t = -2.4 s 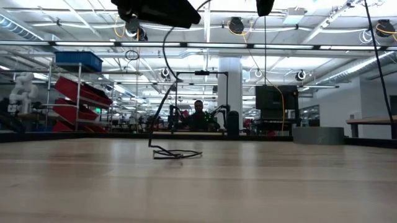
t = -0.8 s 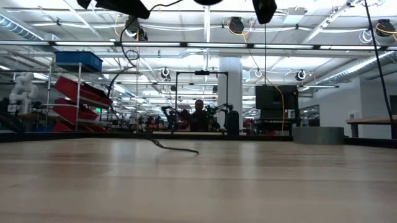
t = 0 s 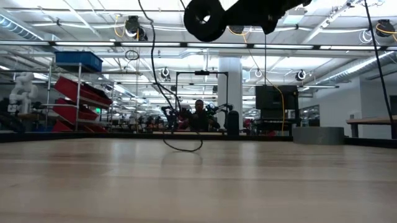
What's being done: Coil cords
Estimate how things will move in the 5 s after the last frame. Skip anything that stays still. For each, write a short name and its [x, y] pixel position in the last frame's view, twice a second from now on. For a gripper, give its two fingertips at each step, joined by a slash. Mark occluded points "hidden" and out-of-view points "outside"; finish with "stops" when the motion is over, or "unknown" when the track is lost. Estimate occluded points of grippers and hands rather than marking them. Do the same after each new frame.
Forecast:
black cord: [170, 96] [180, 99] [202, 111] [209, 113] [213, 113] [214, 111] [218, 106] [224, 102] [224, 100] [221, 97] [229, 97]
black spool: [205, 19] [197, 22] [199, 19] [197, 19] [195, 14] [201, 3] [204, 0] hidden hidden hidden hidden
robot's left gripper: outside outside outside [225, 4]/[225, 4] [222, 8]/[223, 8] [220, 10]/[221, 9] outside outside outside outside outside
robot's right gripper: [222, 25]/[222, 25] [216, 26]/[216, 26] [217, 24]/[217, 24] [216, 23]/[216, 23] [214, 16]/[214, 16] [218, 5]/[218, 5] outside outside outside outside outside

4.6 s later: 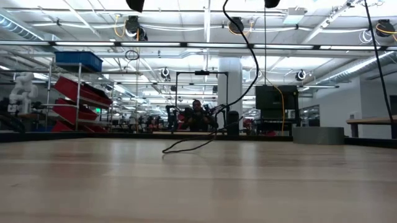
black cord: [220, 97] [233, 98] [242, 99] [243, 98] [233, 98] [216, 97] [200, 96] [184, 92] [185, 87] [164, 78] [190, 80]
black spool: hidden hidden hidden hidden hidden hidden hidden hidden [230, 3] [220, 16] [214, 27]
robot's left gripper: outside outside outside outside outside [213, 26]/[214, 26] [193, 19]/[193, 19] [182, 9]/[182, 9] outside outside outside
robot's right gripper: outside outside outside outside outside outside outside outside outside [236, 25]/[236, 25] [230, 31]/[230, 31]

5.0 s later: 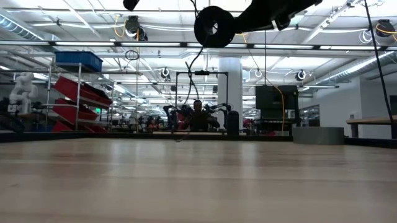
black cord: [189, 81] [213, 78] [209, 75] [202, 72] [192, 45] [181, 9] [195, 25] [212, 45] [228, 60] [241, 46] [253, 28]
black spool: [215, 27] [212, 26] [211, 22] [210, 18] [206, 11] [202, 2] [200, 1] [199, 1] [197, 0] hidden hidden
robot's left gripper: outside outside outside outside outside outside outside outside outside outside [238, 3]/outside
robot's right gripper: [231, 31]/[231, 31] [229, 29]/[229, 29] [230, 29]/[230, 29] [227, 23]/[227, 23] [226, 21]/[226, 21] [220, 6]/[220, 6] [219, 5]/[219, 5] [216, 4]/[216, 4] [216, 2]/[216, 2] outside outside

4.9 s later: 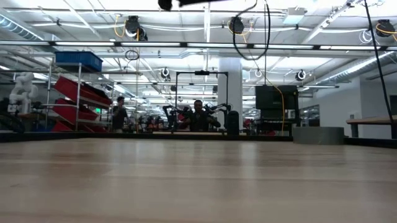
black cord: [252, 28] [256, 29] [257, 31] [254, 36] [233, 40] [207, 38] [163, 31] [149, 26] [135, 16] [165, 83] [207, 115]
black spool: hidden hidden hidden hidden hidden hidden hidden [231, 0] [223, 4] [220, 4] hidden
robot's left gripper: outside outside [256, 4]/outside [257, 10]/[258, 9] [242, 25]/[242, 24] [219, 16]/[220, 16] [186, 8]/[186, 8] [175, 4]/[175, 4] outside outside outside
robot's right gripper: outside outside outside outside outside outside outside outside [236, 17]/[236, 17] [236, 17]/[236, 17] [239, 4]/[239, 4]

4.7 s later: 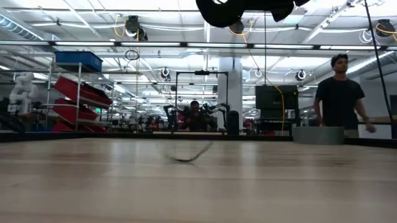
black cord: [189, 130] [219, 106] [249, 81] [262, 72] [261, 74] [255, 76] [260, 75] [262, 74] [261, 74] [249, 77] [226, 72]
robot's left gripper: outside outside [209, 40]/[215, 37] [232, 41]/[239, 36] [242, 45]/[249, 41] [247, 43]/[254, 40] [250, 45]/[257, 42] [253, 44]/[254, 44] [254, 44]/[259, 40] [245, 43]/[246, 42] [235, 33]/[235, 33]
robot's right gripper: [237, 11]/[237, 11] [239, 4]/[239, 4] outside outside outside outside outside outside outside outside outside

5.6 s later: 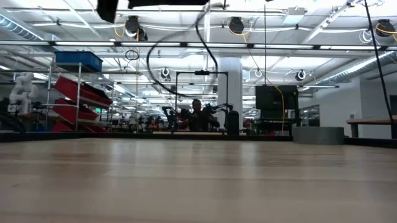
black cord: [186, 48] [219, 59] [252, 69] [252, 66] [244, 58] [238, 53] [238, 53] [239, 54] [240, 55] [243, 55] [237, 56]
robot's left gripper: [206, 6]/[206, 6] outside [221, 27]/[228, 18] [223, 25]/[231, 13] [228, 40]/[236, 31] [233, 42]/[242, 34] [236, 47]/[245, 39] [240, 47]/[249, 39] [240, 46]/[250, 38] [243, 40]/[257, 26] [239, 41]/[253, 30]

